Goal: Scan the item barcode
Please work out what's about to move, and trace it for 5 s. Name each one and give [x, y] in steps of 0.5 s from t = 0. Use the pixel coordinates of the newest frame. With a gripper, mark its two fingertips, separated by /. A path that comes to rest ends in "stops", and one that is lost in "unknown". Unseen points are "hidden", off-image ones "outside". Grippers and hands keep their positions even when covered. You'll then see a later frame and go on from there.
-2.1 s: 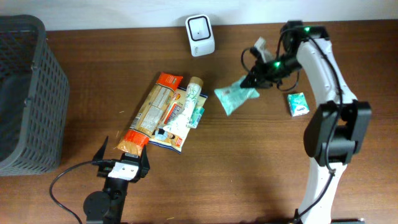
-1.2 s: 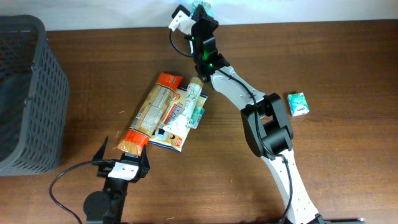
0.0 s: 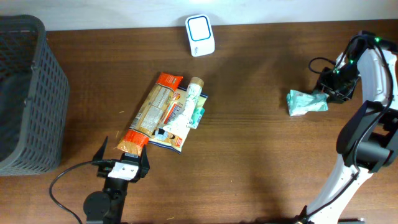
teal wipes pouch: [307, 102] [320, 105] stops
white tube with gold cap: [186, 107] [186, 107] [187, 106] [217, 105] [245, 108] [251, 110] [254, 108] [249, 109] [237, 112] [229, 113] [223, 79]
small teal tissue pack: [195, 116] [195, 116] [195, 116] [205, 120] [212, 123] [212, 123] [212, 123] [211, 123] [211, 123] [208, 123] [208, 123]
right gripper: [317, 93]/[320, 95] [242, 77]/[258, 83] [189, 91]/[203, 94] [210, 101]/[222, 101] [238, 104]/[250, 103] [232, 125]/[246, 124] [231, 135]/[246, 137] [236, 127]/[249, 132] [235, 116]/[245, 121] [226, 120]/[234, 123] [220, 90]/[227, 91]

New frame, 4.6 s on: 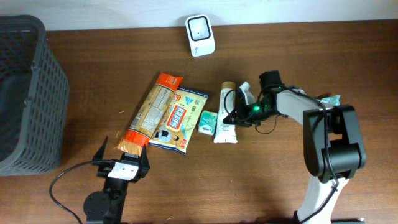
white tube with gold cap: [227, 113] [222, 71] [217, 35] [216, 32] [233, 51] [271, 94] [282, 115] [288, 124] stops
right gripper: [223, 121]/[231, 124] [219, 83]/[227, 83] [215, 47]/[222, 44] [212, 33]/[220, 28] [229, 54]/[238, 51] [266, 102]/[278, 100] [241, 111]/[257, 110] [211, 114]/[229, 114] [199, 125]/[216, 125] [203, 128]/[218, 126] [200, 116]/[217, 114]

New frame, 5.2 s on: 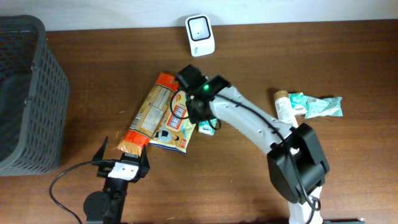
small teal tissue pack: [208, 123] hidden [208, 124] [210, 129] [224, 127] [232, 123] hidden hidden [213, 117] [217, 92] [216, 72]
right gripper: [192, 121]/[208, 119] [188, 137]/[206, 136] [195, 133]/[211, 131] [204, 131]/[213, 132] [220, 127]/[228, 127] [231, 121]/[244, 120] [219, 129]/[234, 128] [213, 130]/[225, 130] [217, 121]/[222, 124] [222, 96]/[226, 102] [222, 79]/[225, 85]

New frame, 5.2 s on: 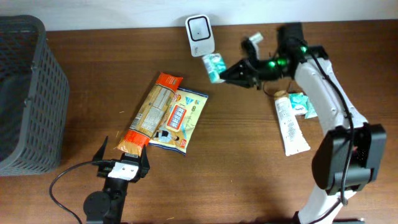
small teal tissue pack: [215, 68] [200, 6] hidden hidden [289, 79] [298, 111] [307, 123] [307, 123] [307, 123] [307, 123] hidden
pale yellow snack bag: [178, 121] [178, 121] [178, 121] [178, 121] [178, 121] [178, 121] [178, 121] [178, 121] [176, 124] [189, 126] [249, 120]
right gripper: [220, 75]/[223, 80] [200, 7]/[208, 6] [205, 26]/[214, 24] [258, 48]/[264, 53] [291, 76]/[295, 85] [295, 103]/[307, 109] [258, 100]/[276, 104] [202, 106]/[219, 106] [189, 115]/[202, 116] [198, 114]/[204, 116] [232, 110]/[240, 111]

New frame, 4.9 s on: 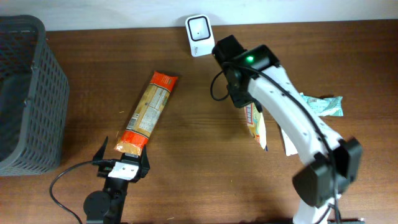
pale yellow snack bag: [253, 118] [233, 127] [233, 127] [231, 125] [222, 108] [212, 66] [221, 19] [227, 14] [228, 15] [225, 18] [227, 46]
right gripper: [247, 106]/[255, 105] [171, 125]/[182, 138] [230, 124]/[248, 126] [236, 135]/[245, 134] [230, 119]/[235, 119] [220, 78]/[225, 79] [223, 30]/[231, 28] [226, 20]/[239, 18] [228, 19]/[240, 17] [227, 20]/[236, 20] [234, 52]/[239, 52]

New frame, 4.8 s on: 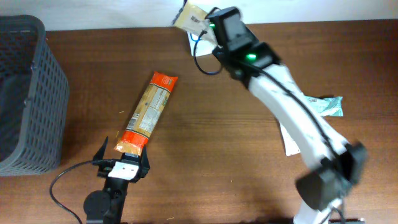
pale yellow snack bag: [200, 25] [266, 78] [307, 110] stops
orange spaghetti packet: [146, 113] [146, 113] [146, 113] [146, 113] [158, 118] [194, 125] [192, 128] [216, 117] [235, 111] [225, 95] [204, 59]
right gripper: [209, 30]/[215, 30] [272, 85]/[277, 86] [283, 101]/[292, 103] [205, 86]/[215, 92] [158, 106]/[162, 115] [193, 115]/[198, 119] [193, 124]/[199, 126] [210, 121]/[221, 120] [226, 117]/[240, 114] [218, 98]/[229, 98] [200, 62]/[207, 62]

